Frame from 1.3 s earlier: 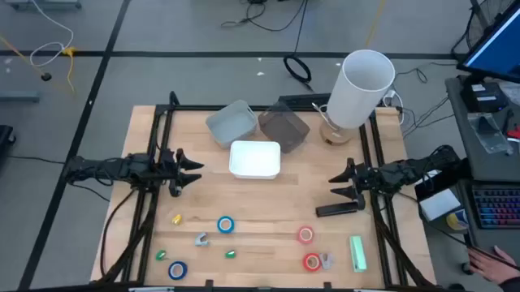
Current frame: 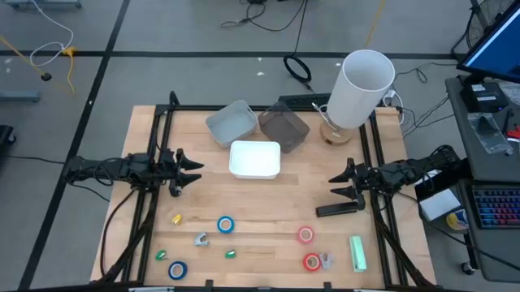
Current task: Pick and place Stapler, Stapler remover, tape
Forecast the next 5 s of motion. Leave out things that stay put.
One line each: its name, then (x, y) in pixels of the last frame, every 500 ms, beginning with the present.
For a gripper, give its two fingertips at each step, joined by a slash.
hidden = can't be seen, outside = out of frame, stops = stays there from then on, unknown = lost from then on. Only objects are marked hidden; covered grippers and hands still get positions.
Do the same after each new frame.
robot's left gripper: (204, 167)/(203, 176) (204, 167)/(203, 176) (204, 167)/(203, 176) (204, 167)/(203, 176) (204, 164)/(203, 173) (204, 165)/(203, 172) (204, 165)/(203, 172) (204, 166)/(203, 171) (203, 161)/(203, 166) stops
robot's right gripper: (329, 191)/(328, 183) (329, 191)/(328, 183) (328, 186)/(327, 178) (329, 183)/(328, 176) (331, 174)/(330, 166) (321, 196)/(320, 187) (341, 201)/(340, 192) (355, 206)/(353, 197) (352, 206)/(350, 194) (352, 213)/(348, 198) (354, 212)/(352, 198)

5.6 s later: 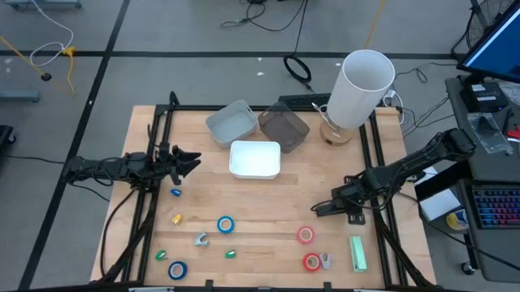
black stapler: (336, 208) (336, 204) (322, 198) (311, 192) (304, 186) (296, 181) (286, 178) (282, 176) stops
robot's left gripper: (201, 155)/(202, 161) (198, 149)/(198, 156) (207, 143)/(208, 152) (255, 152)/(258, 165) (282, 162)/(284, 176) (287, 168)/(289, 181) (283, 168)/(285, 180) (281, 168)/(283, 180) (280, 168)/(283, 180) (279, 170)/(282, 182) (277, 171)/(279, 182)
robot's right gripper: (349, 211)/(348, 203) (349, 210)/(349, 204) (333, 206)/(333, 199) (321, 197)/(321, 191) (317, 193)/(317, 187) (307, 184)/(307, 177) (300, 185)/(301, 178) stops

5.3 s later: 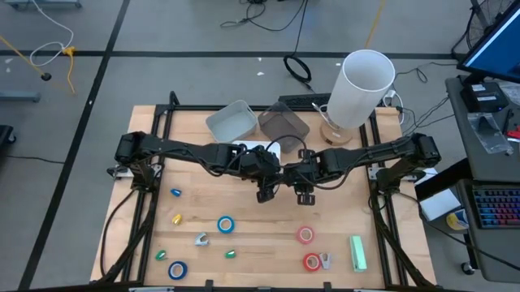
black stapler: (280, 176) (280, 176) (280, 176) (280, 176) (280, 177) (279, 178) (279, 178) (256, 162) (252, 125) (240, 115) (232, 120)
robot's left gripper: (276, 171)/(278, 182) (276, 169)/(278, 181) (275, 167)/(278, 182) (276, 170)/(279, 185) (275, 172)/(277, 186) (276, 176)/(278, 188) (273, 178)/(275, 187) (247, 159)/(252, 167) (234, 122)/(240, 129) (229, 113)/(235, 118) (224, 120)/(230, 125)
robot's right gripper: (297, 183)/(298, 177) (297, 184)/(297, 177) (296, 184)/(296, 177) (296, 184)/(296, 177) (290, 187)/(290, 180) (290, 188)/(290, 181) (292, 190)/(292, 179) (299, 189)/(299, 178) (300, 188)/(300, 178) (302, 179)/(303, 169) (300, 169)/(302, 160)

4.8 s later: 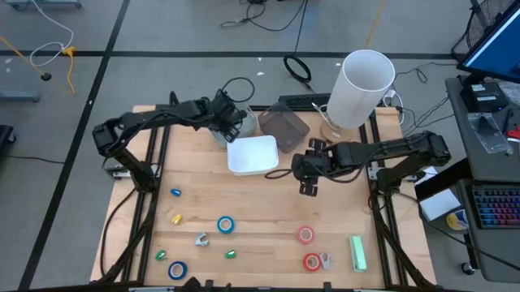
robot's left gripper: (224, 121)/(230, 126) (228, 124)/(234, 129) (227, 121)/(233, 126) (224, 118)/(230, 123) (223, 122)/(231, 128) (228, 112)/(236, 119) (245, 146)/(248, 153) (237, 182)/(240, 188) (238, 179)/(242, 186) (241, 175)/(245, 182) (242, 173)/(244, 180)
robot's right gripper: (301, 172)/(303, 163) (299, 169)/(302, 160) (299, 168)/(302, 159) (299, 167)/(302, 159) (299, 167)/(302, 159) (299, 167)/(302, 159) (302, 168)/(304, 159) (326, 193)/(327, 185) (353, 217)/(357, 209) (363, 240)/(374, 229) (351, 262)/(366, 258)

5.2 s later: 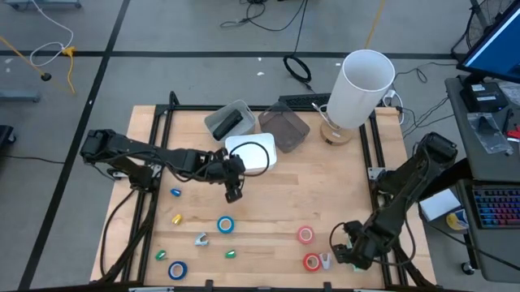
robot's right gripper: (348, 263)/(363, 260) (356, 269)/(372, 266) (351, 262)/(365, 260) (350, 267)/(363, 265) (360, 270)/(370, 267) (358, 265)/(368, 263) (357, 264)/(367, 262) (356, 262)/(365, 260) (356, 260)/(365, 257) (355, 260)/(365, 258) (354, 264)/(363, 261)

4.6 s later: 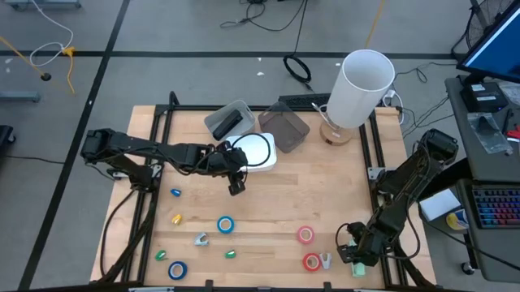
mint green stapler: (357, 257) (356, 257) (356, 258) (356, 258) (355, 257) (352, 254) (346, 245) (326, 212) (301, 194) (284, 188) (278, 185)
robot's left gripper: (246, 164)/(248, 172) (246, 164)/(248, 172) (246, 164)/(248, 171) (246, 164)/(248, 171) (246, 164)/(248, 171) (246, 164)/(248, 171) (255, 170)/(256, 178) (258, 171)/(259, 178) (262, 171)/(263, 179) (263, 177)/(263, 185) (267, 176)/(268, 186)
robot's right gripper: (355, 261)/(364, 259) (354, 264)/(363, 261) (356, 266)/(365, 263) (354, 265)/(363, 262) (353, 266)/(362, 263) (356, 262)/(361, 260) (346, 246)/(351, 244) (325, 212)/(329, 208) (301, 197)/(304, 191) (282, 193)/(283, 187) (277, 190)/(279, 184)

